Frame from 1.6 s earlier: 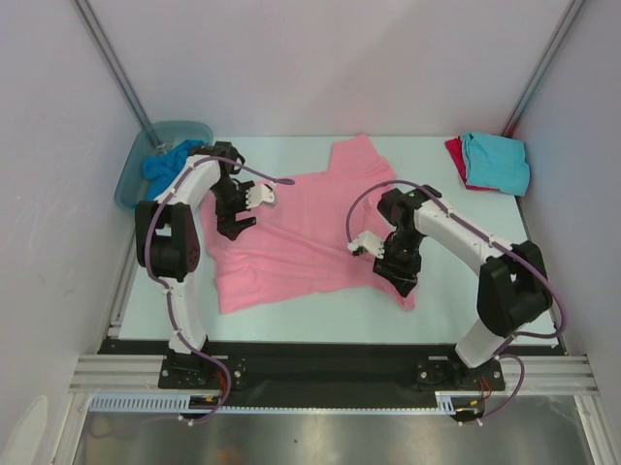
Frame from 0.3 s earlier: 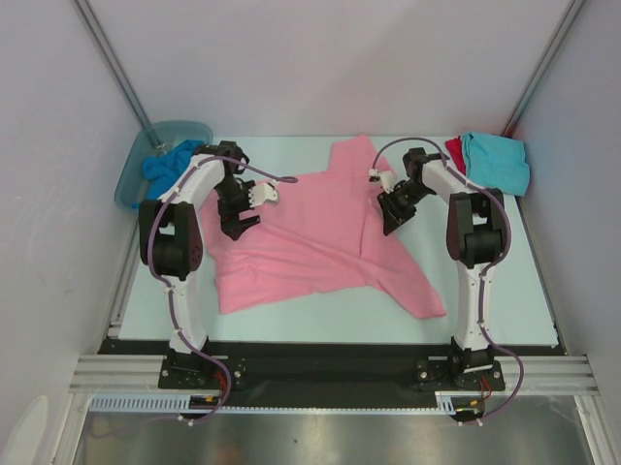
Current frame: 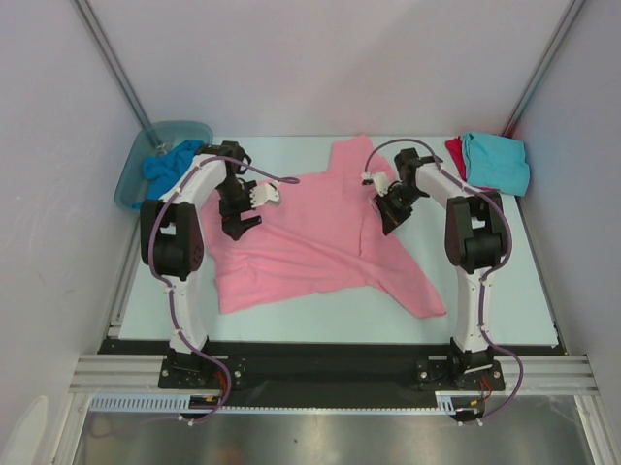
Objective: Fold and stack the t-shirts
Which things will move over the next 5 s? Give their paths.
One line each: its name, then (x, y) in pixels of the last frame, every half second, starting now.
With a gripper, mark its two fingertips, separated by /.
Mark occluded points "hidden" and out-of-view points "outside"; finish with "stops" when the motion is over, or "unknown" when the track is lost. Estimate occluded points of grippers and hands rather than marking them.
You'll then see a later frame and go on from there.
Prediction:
robot's left gripper: (236, 215)/(238, 240) (239, 214)/(241, 239) (239, 214)/(240, 238) (252, 210)/(254, 234) (264, 199)/(270, 223) (263, 200)/(271, 224) (258, 203)/(267, 227) (258, 202)/(266, 227) (260, 202)/(268, 227) (259, 203)/(267, 228) (255, 207)/(261, 233)
robot's right gripper: (384, 233)/(384, 233) (352, 231)/(352, 231) (350, 247)/(357, 230) (379, 195)/(398, 168) (452, 175)/(484, 162) (441, 203)/(465, 207) (427, 225)/(446, 233) (430, 257)/(449, 263) (429, 262)/(442, 266) (424, 259)/(424, 259) (371, 232)/(371, 232)

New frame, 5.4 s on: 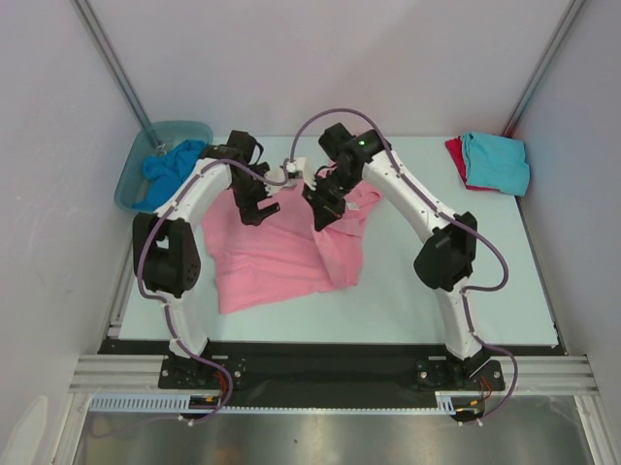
robot's left gripper: (254, 197)/(260, 225) (258, 185)/(262, 213) (266, 183)/(272, 211) (258, 183)/(271, 207) (219, 189)/(242, 206) (219, 189)/(243, 206) (219, 186)/(243, 203) (221, 186)/(243, 203) (221, 183)/(244, 201) stops
robot's right gripper: (315, 230)/(315, 230) (297, 254)/(297, 254) (277, 281)/(271, 264) (318, 240)/(324, 220) (344, 209)/(356, 204) (344, 218)/(352, 217) (341, 234)/(348, 233) (336, 230)/(344, 229) (344, 225)/(352, 225) (337, 229)/(344, 228) (337, 231)/(337, 231)

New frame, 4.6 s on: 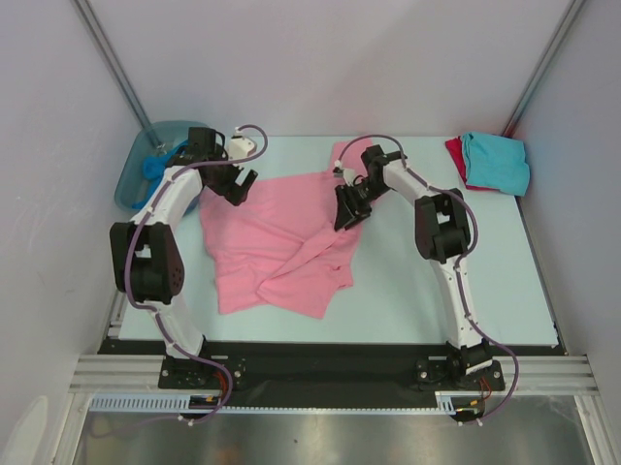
pink t-shirt: (292, 231) (292, 230) (294, 227) (309, 224) (328, 225) (334, 227) (334, 227) (334, 227) (331, 226) (325, 223) (321, 220)
robot's left gripper: (223, 181)/(246, 199) (224, 179)/(247, 197) (224, 178)/(247, 196) (224, 178)/(247, 196) (224, 175)/(247, 194) (240, 196)/(256, 216) (255, 205)/(266, 228) (250, 205)/(259, 230) (245, 198)/(247, 227) (238, 185)/(235, 214) (230, 168)/(227, 196)
robot's right gripper: (335, 230)/(343, 229) (338, 231)/(338, 231) (372, 214)/(372, 214) (425, 242)/(425, 242) (449, 258)/(449, 258) (448, 257)/(454, 254) (446, 216)/(454, 213) (421, 209)/(433, 205) (421, 204)/(433, 201) stops

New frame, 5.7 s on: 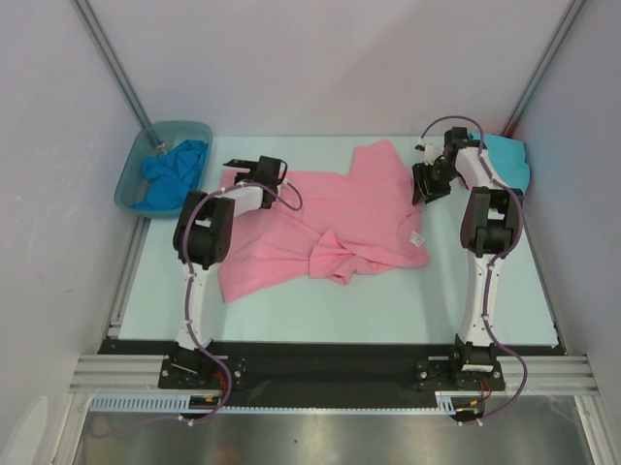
robot's left gripper: (225, 168)/(222, 196) (224, 168)/(222, 196) (223, 168)/(222, 197) (227, 177)/(230, 205) (226, 180)/(229, 208) (226, 181)/(228, 209) (235, 155)/(252, 181) (246, 184)/(270, 197) stops
robot's right gripper: (413, 204)/(424, 202) (412, 193)/(419, 191) (412, 196)/(412, 196) (414, 204)/(414, 204) (420, 204)/(420, 204) (422, 204)/(422, 204) (417, 200)/(417, 200) (408, 196)/(408, 196) (412, 189)/(412, 189) (414, 191)/(414, 191) (416, 187)/(416, 187)

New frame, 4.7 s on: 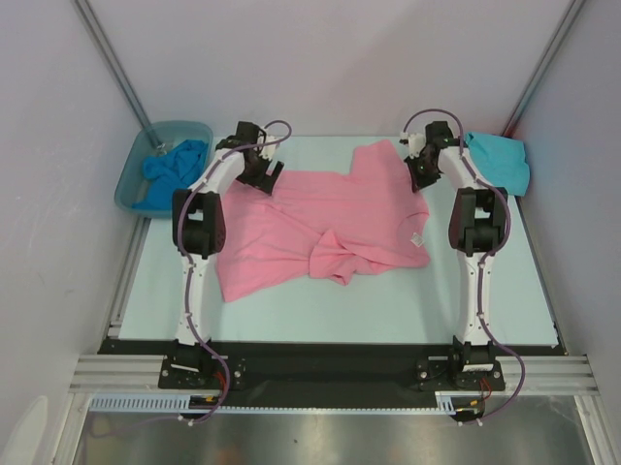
pink t-shirt: (319, 218) (322, 216) (335, 211) (347, 206) stops
robot's left gripper: (246, 183)/(270, 194) (247, 181)/(270, 192) (246, 170)/(268, 186) (249, 164)/(270, 182) (252, 134)/(273, 159) (257, 231)/(270, 252) (253, 239)/(262, 262) (259, 248)/(260, 271) (264, 171)/(281, 191) (250, 185)/(271, 203) (195, 129)/(225, 143)
robot's right gripper: (414, 190)/(414, 190) (419, 181)/(419, 181) (439, 172)/(439, 172) (438, 174)/(451, 167) (428, 167)/(443, 159) (464, 219)/(472, 218) (468, 208)/(477, 207) (463, 210)/(470, 210) (464, 211)/(470, 210) (462, 213)/(468, 213) (460, 214)/(467, 214)

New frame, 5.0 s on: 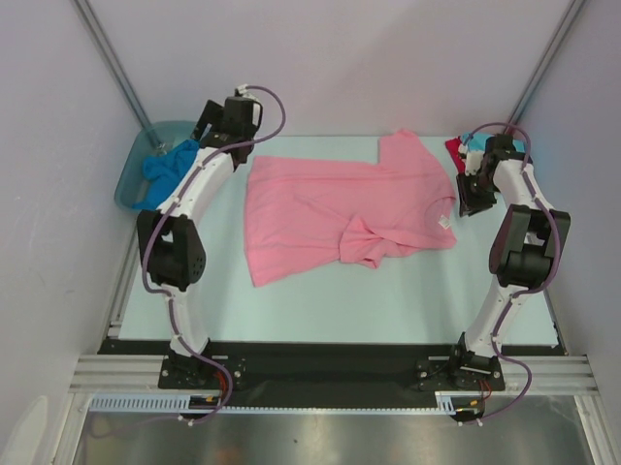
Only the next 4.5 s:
pink t-shirt: (347, 206) (347, 206) (347, 206) (347, 206) (346, 208) (335, 212) (329, 213) stops
robot's left gripper: (196, 133)/(226, 148) (255, 226)/(255, 226) (263, 261)/(263, 261) (263, 269)/(263, 269) (252, 270)/(252, 270) (227, 268)/(227, 268) (216, 264)/(216, 264) (229, 239)/(230, 241) (231, 227)/(235, 233) (205, 205)/(226, 217)
robot's right gripper: (460, 214)/(467, 214) (455, 218)/(463, 216) (451, 218)/(458, 216) (451, 218)/(458, 216) (448, 210)/(455, 208) (425, 211)/(435, 207) (401, 227)/(410, 219) (373, 235)/(381, 222) (349, 238)/(355, 226) (336, 241)/(343, 229)

